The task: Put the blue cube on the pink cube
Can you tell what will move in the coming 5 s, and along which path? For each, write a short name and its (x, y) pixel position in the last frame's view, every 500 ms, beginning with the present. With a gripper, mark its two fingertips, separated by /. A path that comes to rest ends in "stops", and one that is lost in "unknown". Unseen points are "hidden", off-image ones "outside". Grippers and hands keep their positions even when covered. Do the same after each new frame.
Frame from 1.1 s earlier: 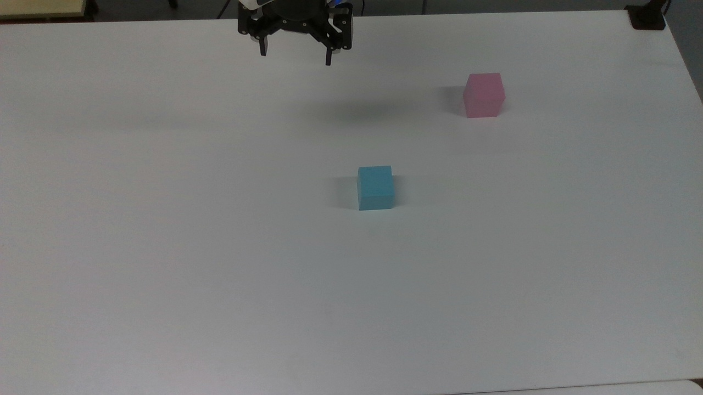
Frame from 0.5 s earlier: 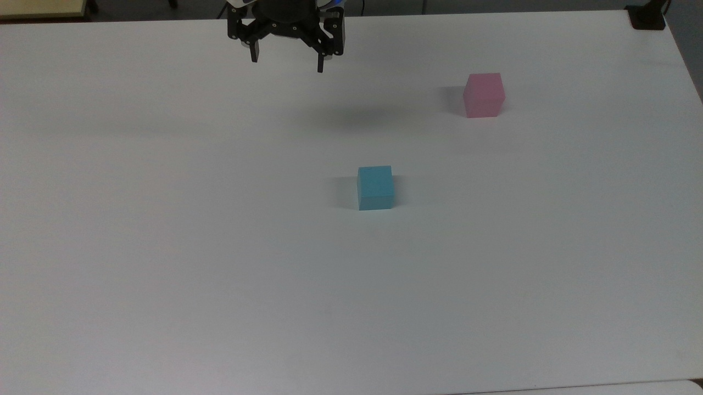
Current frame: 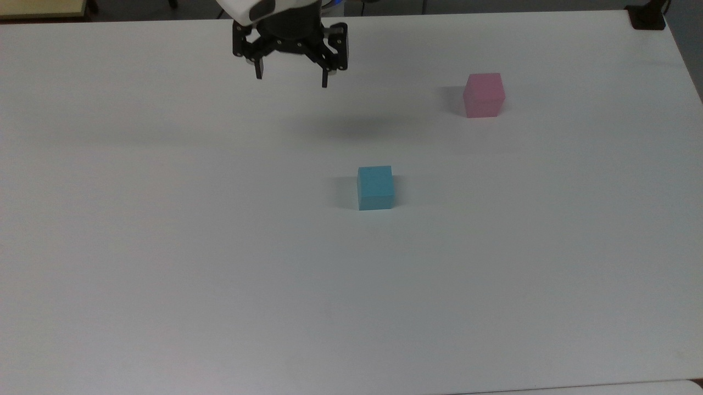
blue cube: (376, 188) (376, 188) (376, 188) (377, 188) (407, 157) (453, 106) (492, 73) stops
black two-finger gripper: (259, 78)/(324, 87) (301, 126)/(363, 128) (355, 166)/(409, 164) (356, 185)/(403, 184) (388, 157)/(425, 151) (433, 106)/(472, 93) (475, 74)/(511, 58) (477, 75)/(513, 60) (471, 72)/(511, 60) (427, 67)/(478, 62) (351, 66)/(412, 67)

